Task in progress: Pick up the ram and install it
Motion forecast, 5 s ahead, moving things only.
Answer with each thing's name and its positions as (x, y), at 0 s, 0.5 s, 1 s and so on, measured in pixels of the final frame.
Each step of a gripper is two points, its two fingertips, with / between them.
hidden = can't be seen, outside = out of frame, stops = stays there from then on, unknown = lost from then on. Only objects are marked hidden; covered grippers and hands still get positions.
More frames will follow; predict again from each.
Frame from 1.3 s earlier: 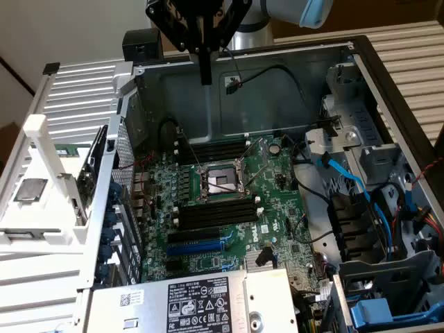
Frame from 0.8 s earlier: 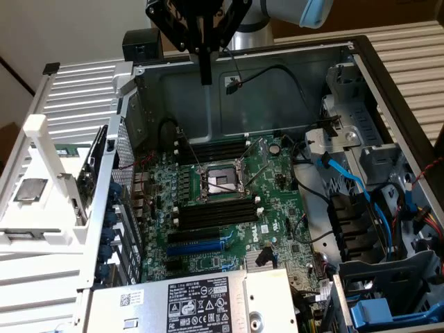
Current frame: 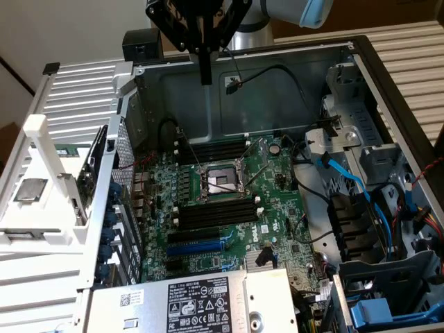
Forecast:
black robot gripper: (204, 85)/(210, 84) (196, 86)/(202, 85) (189, 88)/(194, 87) (180, 89)/(185, 89) (166, 91)/(172, 91) (152, 93)/(158, 93) (139, 95)/(144, 95) (121, 98)/(126, 97) (97, 101)/(102, 101) (73, 105)/(78, 104) (48, 108)/(54, 108)

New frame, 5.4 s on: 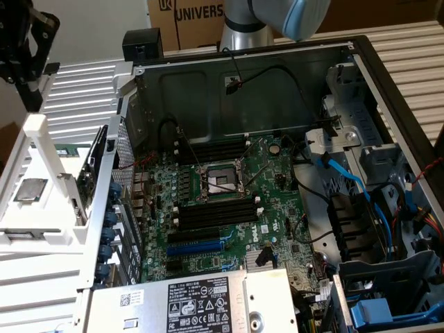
black robot gripper: (30, 112)/(35, 111) (11, 120)/(16, 120) outside outside outside outside outside outside outside outside outside

